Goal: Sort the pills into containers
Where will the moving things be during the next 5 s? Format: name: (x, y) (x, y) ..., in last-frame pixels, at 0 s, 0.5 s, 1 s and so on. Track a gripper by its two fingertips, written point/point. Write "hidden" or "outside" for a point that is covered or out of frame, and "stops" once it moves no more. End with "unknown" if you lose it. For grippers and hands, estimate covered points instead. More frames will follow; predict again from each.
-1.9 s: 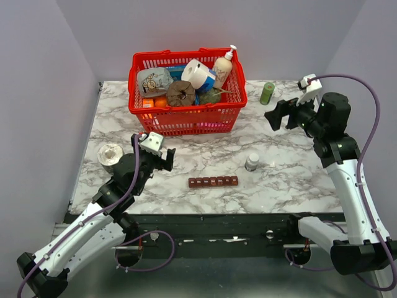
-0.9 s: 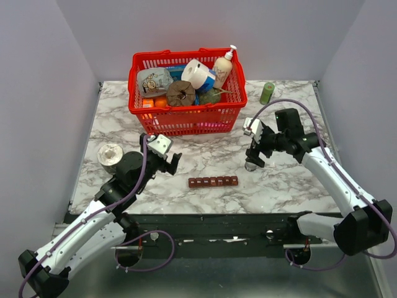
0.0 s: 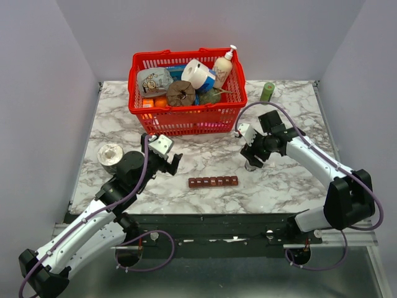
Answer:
white pill bottle: (252, 163) (252, 160) (245, 158) (237, 156) (231, 155) (228, 157) (225, 159) (223, 160) (223, 159) (221, 165) (217, 166)
white bottle cap: hidden hidden hidden hidden (236, 152) (234, 154) (231, 157) (228, 157) (228, 155) (227, 163) (223, 163)
robot's left gripper: (162, 140)/(182, 153) (171, 143)/(188, 159) (209, 154)/(217, 177) (221, 149)/(231, 170) (227, 154)/(232, 166) (228, 163)/(229, 176) (220, 162)/(224, 175) (219, 155)/(225, 166) (219, 154)/(225, 166) (219, 164)/(222, 177) (215, 162)/(219, 175)
robot's right gripper: (251, 164)/(257, 151) (252, 159)/(256, 152) (238, 154)/(240, 147) (234, 159)/(234, 152) (234, 158)/(234, 152) (236, 169)/(232, 155) (231, 159)/(236, 143) (224, 154)/(233, 148) (226, 156)/(228, 153) (228, 172)/(224, 159) (222, 169)/(225, 156)

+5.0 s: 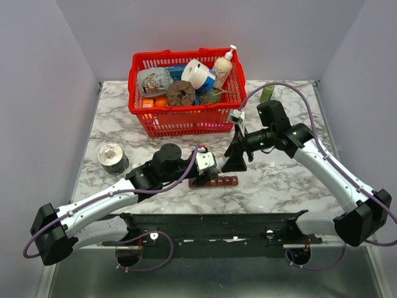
white pill bottle: (217, 166) (214, 165) (216, 165) (217, 166) (215, 165) (213, 164) (214, 163) (214, 163) (215, 167) (211, 175) (202, 179)
white bottle cap: (223, 163) (220, 161) (221, 162) (223, 163) (221, 162) (218, 160) (219, 160) (220, 160) (223, 160) (232, 147) hidden
robot's left gripper: (215, 162)/(219, 175) (213, 158)/(218, 171) (213, 160)/(218, 172) (215, 162)/(219, 175) (214, 163)/(218, 176) (212, 159)/(216, 171) (212, 159)/(217, 171) (212, 159)/(216, 173) (213, 164)/(216, 178) (210, 173)/(212, 185) (197, 176)/(199, 188)
robot's right gripper: (222, 169)/(225, 156) (218, 164)/(223, 158) (219, 163)/(221, 159) (222, 169)/(219, 158) (221, 174)/(217, 157) (217, 164)/(219, 154) (219, 160)/(219, 156) (221, 163)/(217, 154) (224, 168)/(220, 159) (227, 152)/(225, 142) (258, 158)/(262, 152)

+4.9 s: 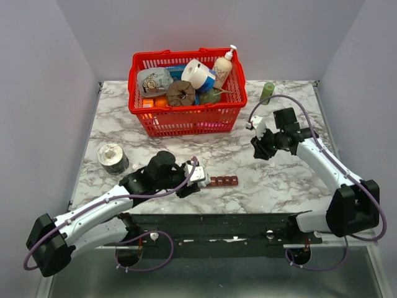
white pill bottle: (202, 179) (200, 178) (200, 176) (199, 172) (198, 166) (200, 164) (200, 164) (207, 162) (218, 158) (244, 153) (253, 153)
robot's left gripper: (198, 177)/(200, 189) (195, 176)/(198, 188) (196, 174)/(199, 186) (197, 170)/(201, 182) (195, 162)/(201, 173) (199, 160)/(206, 171) (200, 161)/(207, 172) (200, 161)/(207, 172) (191, 157)/(201, 177) (190, 171)/(194, 191) (192, 176)/(193, 195)
robot's right gripper: (255, 155)/(259, 149) (260, 158)/(265, 153) (258, 164)/(267, 155) (250, 172)/(252, 154) (226, 174)/(224, 153) (208, 164)/(206, 148) (205, 164)/(203, 153) (204, 163)/(203, 157) (219, 155)/(220, 149) (248, 148)/(253, 142) (251, 152)/(256, 146)

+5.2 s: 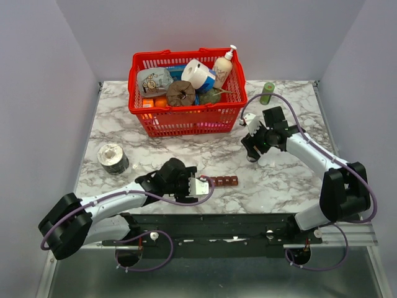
robot's left gripper: (193, 177)/(193, 197) (194, 178)/(194, 196) (195, 177)/(195, 193) (193, 174)/(194, 191) (191, 172)/(192, 187) (192, 177)/(193, 186) (195, 177)/(196, 186) (196, 175)/(197, 184) stops
robot's right gripper: (249, 154)/(259, 143) (237, 169)/(238, 148) (230, 192)/(223, 170) (223, 191)/(218, 170) (222, 191)/(218, 170) (221, 188)/(218, 168) (218, 187)/(215, 167) (216, 187)/(214, 169) (214, 190)/(211, 170) (211, 187)/(210, 171) (210, 183)/(209, 175)

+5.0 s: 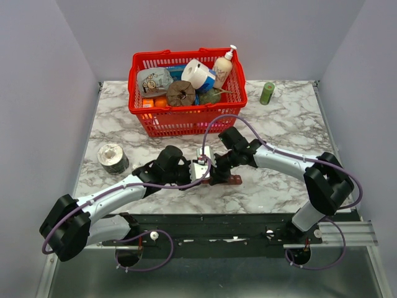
robot's left gripper: (198, 174)/(199, 183) (197, 177)/(197, 186) (196, 176)/(196, 186) (195, 177)/(196, 186) (195, 177)/(196, 186) (195, 176)/(196, 185) (195, 177)/(196, 186) (195, 178)/(196, 187) (194, 181)/(195, 190) (192, 165)/(197, 184) (217, 132)/(232, 147)
robot's right gripper: (210, 183)/(209, 175) (210, 187)/(208, 179) (210, 184)/(208, 174) (211, 183)/(209, 169) (210, 187)/(209, 174) (210, 182)/(210, 172) (209, 172)/(210, 165) (209, 173)/(212, 163) (223, 155)/(227, 141) (245, 159)/(251, 140) (267, 138)/(280, 126)

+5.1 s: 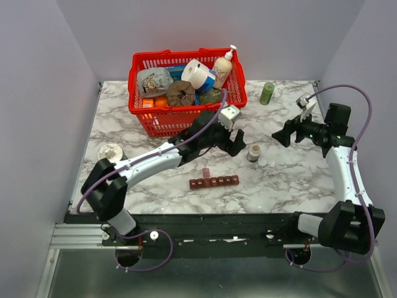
white pill bottle: (253, 153) (253, 153) (253, 153) (253, 153) (252, 152) (242, 141) (243, 140) (244, 139) (243, 140) (241, 138) (241, 137)
robot's left gripper: (231, 132)/(245, 145) (246, 147)/(262, 159) (247, 147)/(261, 157) (250, 148)/(260, 156) (246, 150)/(254, 155) (234, 136)/(243, 138) (234, 140)/(243, 140) (235, 136)/(243, 134) (232, 137)/(241, 135) (232, 136)/(240, 134) (209, 118)/(226, 119)
robot's right gripper: (273, 134)/(287, 124) (278, 133)/(292, 124) (278, 134)/(290, 125) (277, 135)/(290, 126) (276, 137)/(288, 126) (265, 163)/(270, 142) (243, 157)/(246, 134) (237, 147)/(241, 129) (234, 147)/(237, 131) (233, 146)/(236, 133) (231, 138)/(233, 124)

